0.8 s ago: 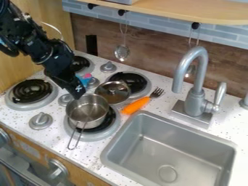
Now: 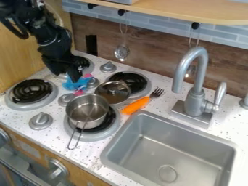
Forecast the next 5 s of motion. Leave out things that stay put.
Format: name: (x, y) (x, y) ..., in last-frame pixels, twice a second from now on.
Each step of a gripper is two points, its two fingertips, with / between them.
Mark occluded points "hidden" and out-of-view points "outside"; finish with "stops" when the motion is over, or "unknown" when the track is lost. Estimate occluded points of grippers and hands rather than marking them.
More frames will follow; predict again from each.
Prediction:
silver pot lid: (113, 92) (113, 92) (113, 92) (113, 92) (113, 92) (116, 94) (119, 94) (124, 81) (124, 64) (107, 53) (75, 51)
black robot gripper: (75, 83)/(66, 75) (90, 86)/(81, 79) (104, 90)/(96, 83) (117, 93)/(108, 86) (119, 96)/(108, 89) (119, 94)/(113, 90) (122, 93)/(118, 90) (126, 80)/(122, 77) (126, 63)/(122, 61) (109, 52)/(104, 49) (77, 50)/(73, 48)

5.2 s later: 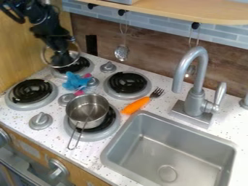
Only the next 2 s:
silver pot lid: (61, 54) (35, 68) (31, 77) (31, 85) (31, 90)
black robot gripper: (63, 52)/(59, 50) (38, 67)/(33, 64) (33, 76)/(28, 73) (33, 84)/(27, 80) (33, 89)/(27, 84)

